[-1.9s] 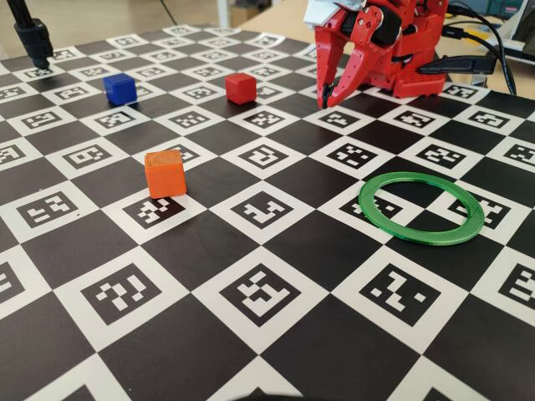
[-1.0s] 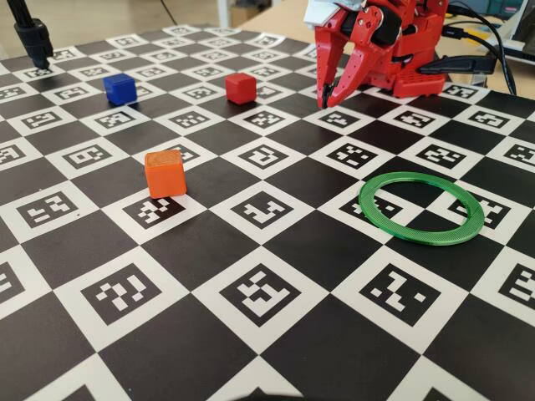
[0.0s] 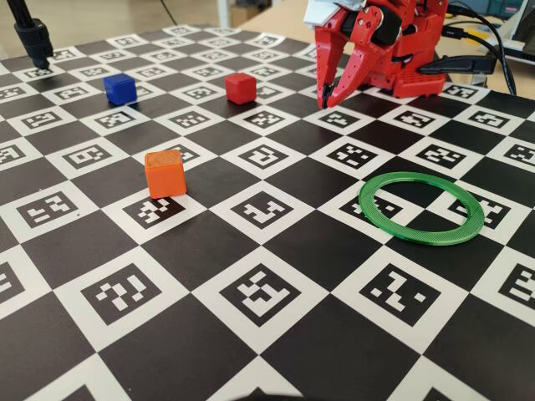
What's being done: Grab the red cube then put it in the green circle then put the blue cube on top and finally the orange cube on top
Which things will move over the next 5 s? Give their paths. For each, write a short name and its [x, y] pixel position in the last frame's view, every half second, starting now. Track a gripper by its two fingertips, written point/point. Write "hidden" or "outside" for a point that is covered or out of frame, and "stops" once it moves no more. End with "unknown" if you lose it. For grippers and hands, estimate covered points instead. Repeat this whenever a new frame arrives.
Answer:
red robot gripper: [329, 106]/[321, 107] [329, 106]/[321, 107] [329, 106]/[321, 107] [329, 106]/[321, 107] [329, 106]/[321, 107] [330, 89]/[322, 90] outside outside outside [206, 14]/[260, 11] [208, 43]/[260, 37]

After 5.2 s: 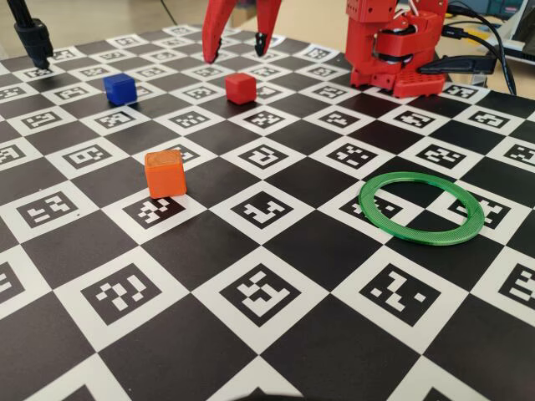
red cube: [241, 89] [241, 89] [241, 89] [241, 89] [241, 89] [241, 89] [242, 88] [245, 87] [240, 58] [272, 23] [292, 2]
red robot gripper: [209, 62]/[260, 55] [211, 93]/[260, 83] [208, 96]/[259, 87] [207, 98]/[259, 89] [205, 99]/[260, 91] [203, 99]/[260, 93] [215, 100]/[260, 93] [229, 99]/[259, 93] [223, 72]/[254, 65] [251, 32]/[285, 26] [268, 8]/[304, 3]

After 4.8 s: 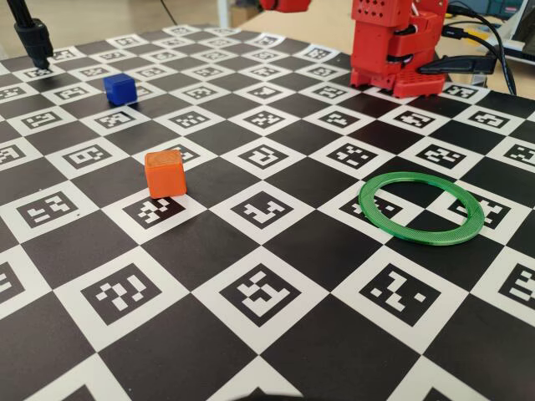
red cube: [292, 2] hidden hidden hidden [434, 167] [426, 179] [426, 174] [427, 169] [425, 175] [429, 178] [432, 180]
red robot gripper: [268, 8]/[304, 3] outside outside outside [406, 192]/[441, 170] [400, 203]/[434, 180] [400, 197]/[434, 176] [402, 192]/[435, 171] [401, 197]/[434, 176] [407, 200]/[438, 180] [411, 203]/[441, 182]

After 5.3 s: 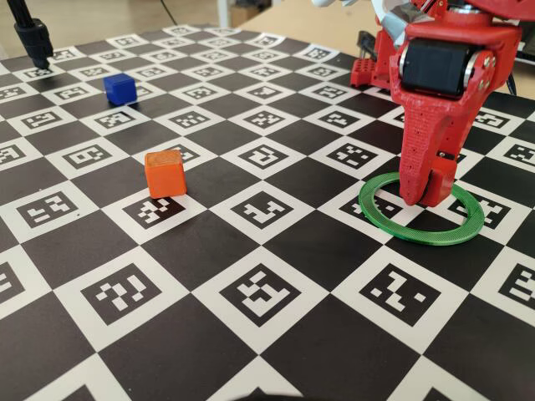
red cube: [432, 180] [428, 185] [424, 189] stops
red robot gripper: [411, 204]/[441, 183] [406, 208]/[437, 186] [401, 211]/[432, 190] [399, 212]/[431, 190] [391, 221]/[435, 190] [388, 216]/[435, 181] [383, 162]/[431, 134] [335, 91]/[386, 70] [260, 50]/[315, 34] [187, 23]/[245, 15] [132, 14]/[193, 11]

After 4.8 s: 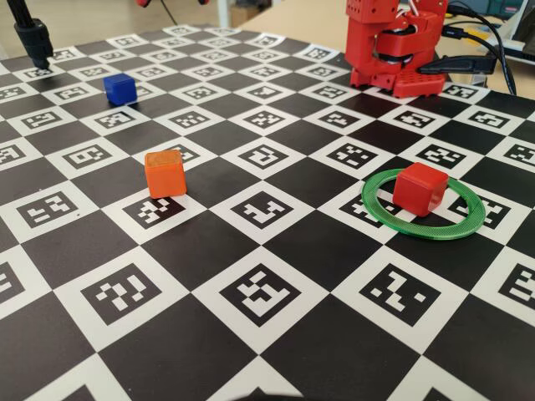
red robot gripper: [143, 7]/[203, 3] [115, 25]/[179, 22] [88, 43]/[155, 40] [68, 61]/[137, 58] [77, 79]/[143, 72] [80, 93]/[143, 84] [78, 99]/[142, 90] [75, 102]/[141, 94] [72, 100]/[141, 95] [76, 102]/[140, 95] [97, 102]/[141, 95]

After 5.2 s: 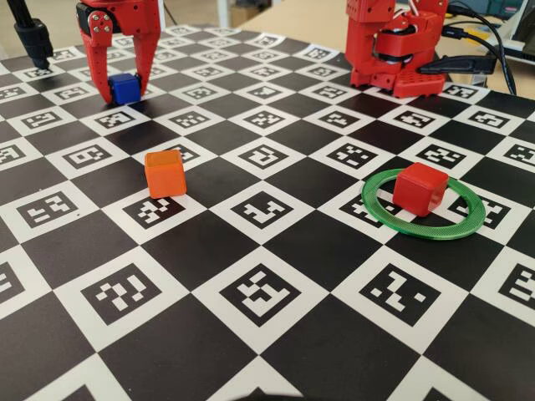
blue cube: [125, 89] [129, 56] hidden hidden [302, 1] [373, 23] [462, 50] [464, 95] [448, 115] [439, 97] [435, 114]
red robot gripper: [110, 102]/[141, 95] [112, 69]/[147, 63] outside outside [273, 10]/[318, 2] [342, 40]/[386, 25] [428, 78]/[472, 53] [431, 124]/[474, 98] [416, 141]/[457, 117] [407, 122]/[449, 100] [404, 140]/[444, 117]

